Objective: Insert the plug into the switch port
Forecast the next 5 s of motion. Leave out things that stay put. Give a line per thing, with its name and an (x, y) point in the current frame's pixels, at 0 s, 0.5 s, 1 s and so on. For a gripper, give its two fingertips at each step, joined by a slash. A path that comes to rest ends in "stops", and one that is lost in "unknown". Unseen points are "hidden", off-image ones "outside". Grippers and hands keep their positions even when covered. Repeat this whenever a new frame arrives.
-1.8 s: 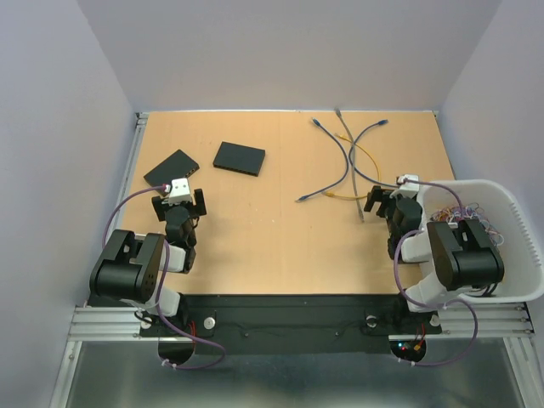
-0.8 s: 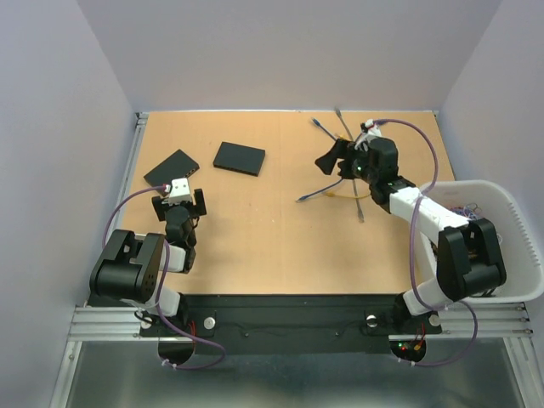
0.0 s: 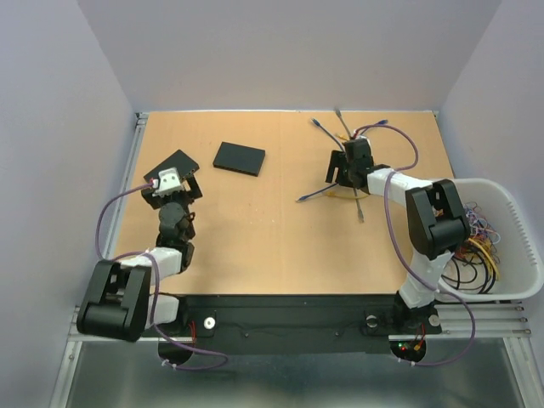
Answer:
blue ethernet cable: (332, 164) (330, 165) (317, 174) (314, 193) (323, 217) (326, 221) (326, 221) (326, 221) (325, 220) (310, 247) (300, 274)
robot's left gripper: (157, 182)/(185, 174) (168, 166)/(195, 159) (185, 167)/(207, 163) (196, 172)/(215, 168) (195, 174)/(213, 168) (174, 177)/(197, 170) (177, 186)/(202, 182) (180, 186)/(204, 183) (182, 187)/(206, 184) (185, 188)/(209, 184) (220, 194)/(237, 192)
robot's right gripper: (329, 177)/(349, 181) (332, 179)/(345, 182) (333, 183)/(333, 183) (325, 194)/(325, 194) (334, 218)/(362, 222) (306, 205)/(332, 201) (285, 197)/(308, 188) (278, 190)/(299, 181) (279, 186)/(286, 183) (278, 197)/(280, 196) (258, 228)/(259, 227)

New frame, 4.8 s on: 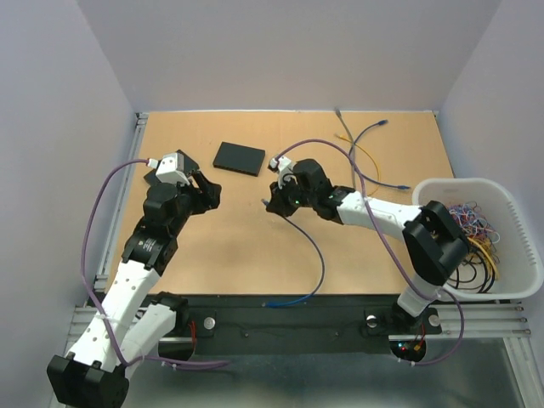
blue ethernet cable: (301, 263) (298, 276) (295, 279) (292, 280) (288, 280) (278, 283) (275, 283) (275, 283) (275, 291) (273, 291) (274, 285)
robot's left gripper: (200, 189)/(220, 186) (241, 207)/(254, 205) (241, 217)/(251, 214) (242, 215)/(251, 212) (247, 217)/(254, 214) (253, 216)/(254, 215) (252, 216)/(253, 216) (252, 216)/(253, 216) (252, 217)/(254, 216) (252, 217)/(253, 217) (244, 218)/(261, 214)
robot's right gripper: (266, 211)/(267, 209) (257, 236)/(258, 234) (257, 231)/(258, 229) (254, 236)/(255, 234) (250, 233)/(251, 231) (249, 233)/(252, 229) (252, 230)/(259, 222) (251, 231)/(256, 225) (251, 232)/(255, 227) (251, 230)/(252, 229) (252, 227)/(254, 225)

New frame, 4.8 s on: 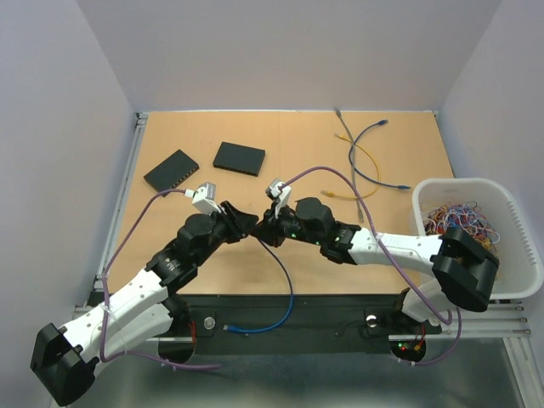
black network switch: (239, 159) (239, 159) (239, 159) (239, 159) (248, 171) (266, 201) (272, 222) stops
blue ethernet cable: (271, 292) (278, 276) (287, 239) (266, 207) (263, 211) (273, 233) (298, 260) (309, 270) (288, 296) (269, 298) (268, 301)
robot's left gripper: (248, 218)/(257, 216) (235, 203)/(257, 199) (207, 152)/(226, 143) (214, 146)/(230, 139) (223, 165)/(239, 159) (241, 210)/(258, 204) (249, 235)/(264, 229) (238, 219)/(256, 213) (234, 208)/(252, 203) (239, 222)/(255, 218) (242, 227)/(258, 223)
robot's right gripper: (250, 230)/(251, 229) (268, 210)/(269, 209) (281, 177)/(283, 176) (273, 158)/(275, 158) (268, 162)/(270, 162) (285, 189)/(287, 190) (299, 201)/(301, 201) (322, 215)/(324, 215) (297, 247)/(300, 246) (275, 248)/(277, 248) (275, 252)/(277, 251)

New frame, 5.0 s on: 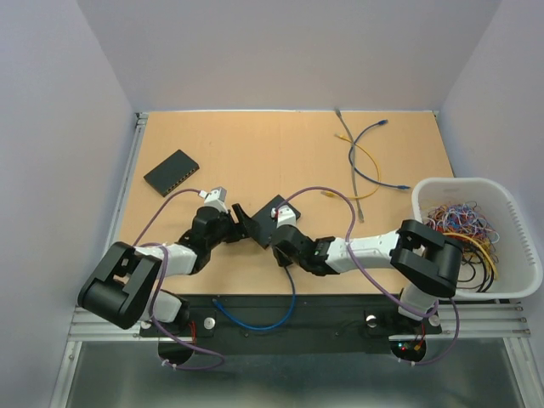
blue ethernet cable: (268, 301) (269, 302) (269, 300) (269, 299) (269, 299) (269, 299) (269, 299) (275, 300) (278, 299) (283, 297) (286, 295)
robot's left gripper: (242, 227)/(258, 223) (245, 228)/(261, 225) (247, 221)/(264, 219) (244, 209)/(262, 206) (250, 210)/(267, 209) (254, 213)/(271, 212) (254, 215)/(270, 215) (253, 220)/(269, 219) (252, 222)/(269, 222) stops

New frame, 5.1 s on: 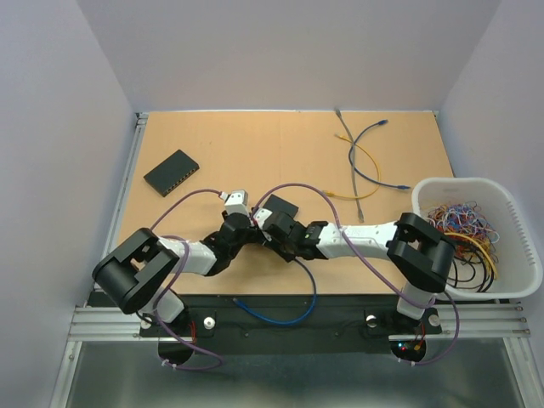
blue ethernet cable: (286, 295) (292, 291) (294, 290) (295, 289) (295, 289) (294, 289) (290, 289) (296, 289) stops
robot's left gripper: (251, 226)/(269, 225) (252, 226)/(269, 223) (253, 226)/(269, 224) (252, 227)/(269, 225) (252, 226)/(270, 223) (249, 222)/(268, 220) (246, 223)/(266, 221) (245, 210)/(266, 208) (226, 212)/(247, 210) (204, 206)/(227, 204) (204, 207)/(227, 206)
robot's right gripper: (280, 250)/(282, 248) (281, 246)/(283, 244) (282, 245)/(283, 243) (281, 244)/(282, 242) (281, 244)/(282, 242) (277, 242)/(279, 240) (265, 239)/(271, 232) (256, 220)/(274, 202) (335, 173)/(363, 173) (327, 185)/(352, 184) (327, 192)/(349, 189)

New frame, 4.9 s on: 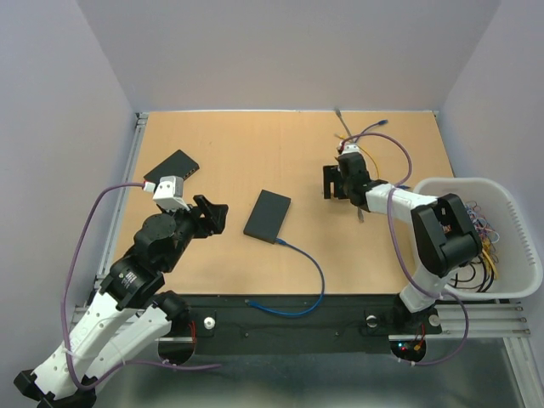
yellow ethernet cable: (360, 172) (360, 172) (357, 189) (350, 159) (374, 133) (367, 202) (320, 223) (315, 221) (314, 220) (306, 224) (301, 227)
grey ethernet cable: (353, 164) (353, 164) (350, 169) (341, 166) (333, 163) stops
blue ethernet cable: (368, 161) (368, 161) (372, 167) (360, 166) (359, 181) stops
robot's left gripper: (204, 207)/(227, 206) (204, 207)/(228, 206) (204, 207)/(227, 206) (204, 207)/(227, 205) (204, 207)/(227, 205) (208, 209)/(229, 207) (248, 221)/(265, 220) (262, 217)/(277, 215) (264, 216)/(278, 214) (266, 221)/(274, 223) (266, 220)/(271, 226)
robot's right gripper: (328, 189)/(350, 188) (327, 195)/(342, 193) (330, 194)/(331, 194) (334, 139)/(335, 139) (356, 88)/(358, 87) (319, 179)/(320, 178) (290, 211)/(291, 210) (278, 226)/(279, 225) (273, 227)/(275, 226) (271, 231)/(271, 230) (271, 231)/(271, 230)

